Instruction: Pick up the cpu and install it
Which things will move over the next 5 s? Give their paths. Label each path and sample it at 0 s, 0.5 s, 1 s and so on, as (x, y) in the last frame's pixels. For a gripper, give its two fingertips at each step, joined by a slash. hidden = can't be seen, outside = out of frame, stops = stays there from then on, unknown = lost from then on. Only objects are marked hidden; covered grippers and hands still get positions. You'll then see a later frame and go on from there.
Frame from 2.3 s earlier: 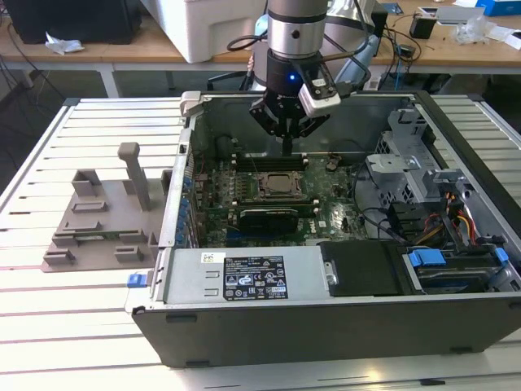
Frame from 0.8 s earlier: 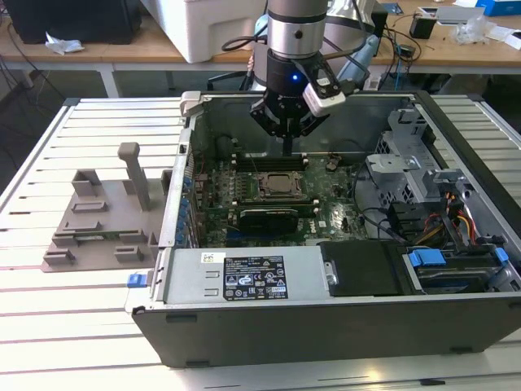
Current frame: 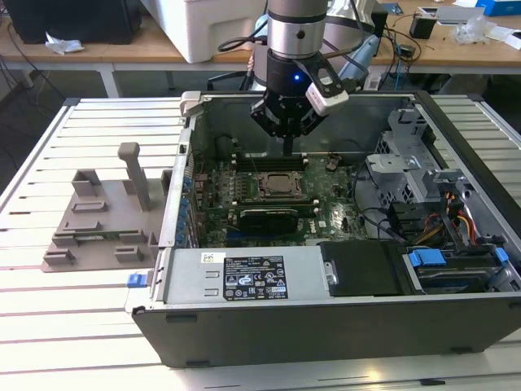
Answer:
gripper: (287, 153)/(286, 153) (287, 153)/(286, 153) (287, 153)/(286, 153) (287, 153)/(287, 153) (287, 153)/(287, 153) (287, 153)/(287, 153) (280, 153)/(279, 153) (268, 152)/(268, 152) (259, 150)/(259, 150) (249, 148)/(249, 149) (242, 146)/(241, 146)

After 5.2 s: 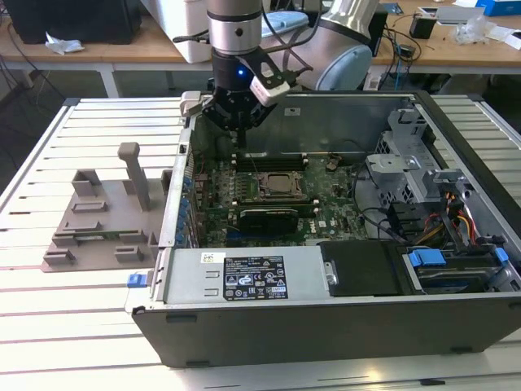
metal CPU socket lever: (254, 163) (254, 163) (257, 162) (264, 163) (274, 165) stops
gripper: (241, 146)/(241, 146) (241, 146)/(241, 146) (248, 148)/(248, 148) (258, 149)/(258, 149) (271, 150)/(270, 150) (271, 150)/(270, 150) (271, 152)/(270, 152) (267, 158)/(266, 158) (266, 162)/(266, 162) (267, 163)/(267, 163) (272, 163)/(272, 163)

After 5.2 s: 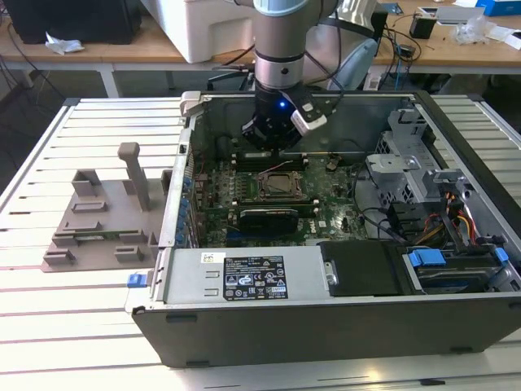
gripper: (274, 163)/(274, 163) (279, 164)/(279, 164) (284, 166)/(283, 166) (288, 167)/(288, 167) stops

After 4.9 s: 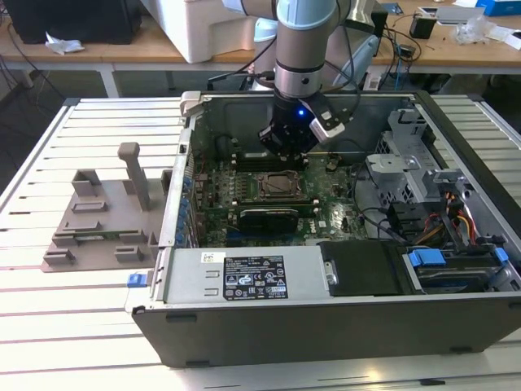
metal CPU socket lever: (278, 172) (276, 169) (274, 165) (272, 163) (274, 165) (274, 165) (274, 166) (274, 166) (275, 167) stops
gripper: (288, 168)/(288, 168) (288, 166)/(287, 166) (287, 162)/(287, 162) (288, 154)/(288, 154) (289, 148)/(289, 148) (284, 149)/(283, 149) (278, 154)/(277, 154) (276, 160)/(276, 160) (276, 162)/(276, 162) (278, 165)/(278, 165) (281, 166)/(281, 166)

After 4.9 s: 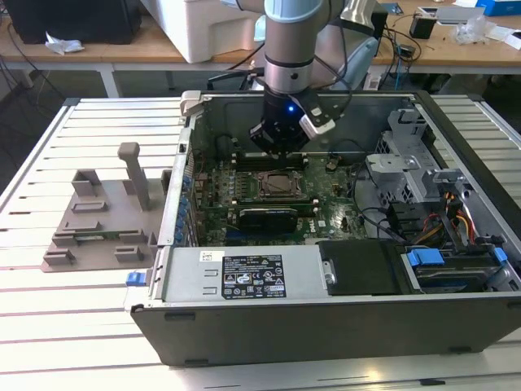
gripper: (281, 166)/(280, 166) (283, 167)/(282, 167) (284, 169)/(284, 169) (284, 170)/(284, 170) (285, 166)/(285, 166) (286, 168)/(286, 168) (288, 177)/(288, 177) (290, 163)/(289, 163) stops

